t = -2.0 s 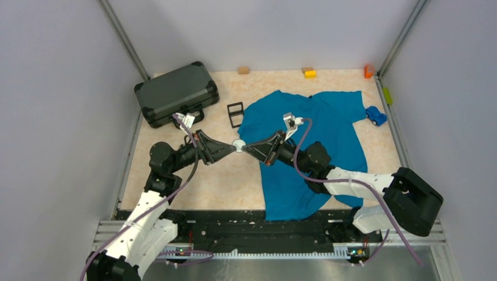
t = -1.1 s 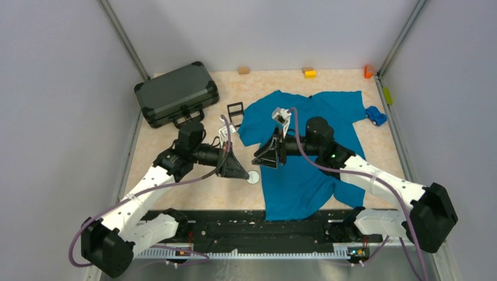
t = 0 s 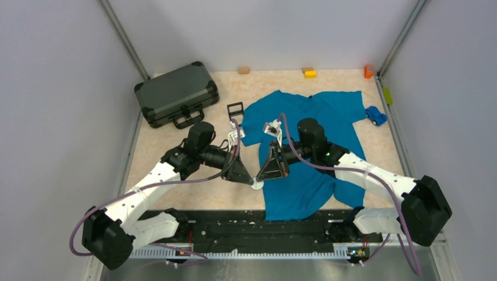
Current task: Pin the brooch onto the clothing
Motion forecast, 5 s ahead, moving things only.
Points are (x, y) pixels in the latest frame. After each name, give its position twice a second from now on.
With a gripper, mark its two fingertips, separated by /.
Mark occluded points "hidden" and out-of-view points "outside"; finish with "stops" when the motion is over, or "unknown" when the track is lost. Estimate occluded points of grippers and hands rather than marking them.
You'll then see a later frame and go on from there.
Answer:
round white brooch: (257, 183) (256, 168) (256, 149) (257, 130) (262, 139) (269, 157) (271, 163) (272, 162) (273, 156) (278, 149) (280, 147)
robot's left gripper: (253, 182)/(253, 182) (250, 153)/(257, 161) (256, 136)/(258, 139) (259, 135)/(259, 135) (261, 143)/(261, 143) (268, 164)/(268, 164) (268, 169)/(268, 169) (268, 168)/(268, 168) (266, 157)/(269, 164) (271, 146)/(273, 152) (278, 149)/(278, 149)
robot's right gripper: (256, 178)/(256, 178) (255, 154)/(255, 154) (263, 128)/(263, 128) (262, 127)/(262, 127) (265, 134)/(268, 127) (268, 153)/(269, 148) (269, 156)/(269, 155) (268, 156)/(268, 156) (274, 146)/(274, 146) (281, 139)/(281, 139) (282, 138)/(282, 138)

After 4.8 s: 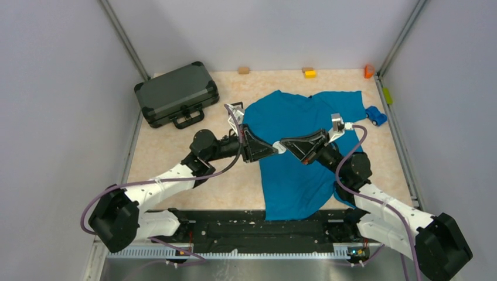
round white brooch: (280, 147) (280, 147) (279, 149) (278, 148) (277, 148) (276, 148) (276, 149) (277, 152) (280, 156) stops
robot's left gripper: (277, 149)/(278, 150) (278, 150)/(278, 150) (278, 152)/(278, 152) (278, 153)/(278, 153) (276, 153)/(276, 153) (276, 153)/(276, 153) (276, 154)/(276, 154) (275, 155)/(275, 155) (279, 161)/(279, 161) (277, 162)/(277, 162) (276, 163)/(276, 163)
robot's right gripper: (282, 139)/(282, 139) (277, 145)/(279, 139) (280, 148)/(282, 142) (281, 147)/(282, 146) (279, 145)/(279, 145) (278, 146)/(278, 146) (278, 147)/(278, 147) (277, 149)/(277, 148) (281, 152)/(287, 147) (283, 153)/(291, 144) (283, 156)/(288, 148)

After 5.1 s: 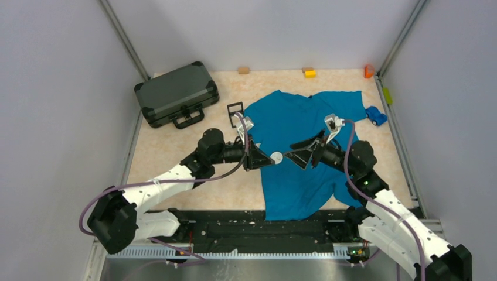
round white brooch: (276, 158) (266, 142) (256, 132) (240, 136) (239, 136) (241, 137) (247, 138) (255, 129) (264, 127) (267, 127) (268, 129)
robot's left gripper: (275, 162)/(275, 162) (264, 143)/(264, 143) (255, 134)/(255, 134) (240, 139)/(240, 139) (239, 140)/(239, 140) (240, 141)/(240, 141) (246, 142)/(246, 142) (255, 132)/(255, 132) (264, 131)/(264, 131) (267, 130)/(267, 130) (269, 133)/(269, 133)
robot's right gripper: (285, 152)/(290, 145) (294, 134)/(303, 134) (280, 129)/(288, 127) (277, 134)/(284, 132) (278, 134)/(281, 133) (278, 134)/(278, 134) (275, 135)/(279, 134) (277, 135)/(282, 134) (278, 134)/(282, 133) (278, 136)/(279, 136) (281, 138)/(281, 138)

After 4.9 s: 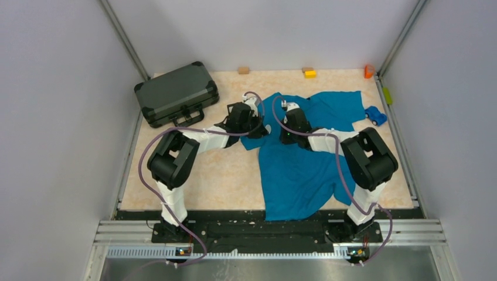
round white brooch: (268, 129) (271, 130) (270, 133) (270, 134) hidden hidden hidden (274, 139) stops
robot's left gripper: (268, 133)/(268, 133) (271, 134)/(271, 134) (269, 137)/(269, 137) (269, 138)/(269, 138) (271, 138)/(271, 138) (273, 138)/(273, 138) (274, 139)/(274, 139) stops
robot's right gripper: (280, 138)/(280, 138) (280, 136)/(280, 136) (278, 137)/(278, 137) (278, 136)/(278, 136) (276, 136)/(276, 136) (276, 140)/(276, 140) (275, 141)/(275, 141) (277, 138)/(284, 136) (283, 150)/(291, 146) (279, 146)/(287, 142) (276, 142)/(281, 140)

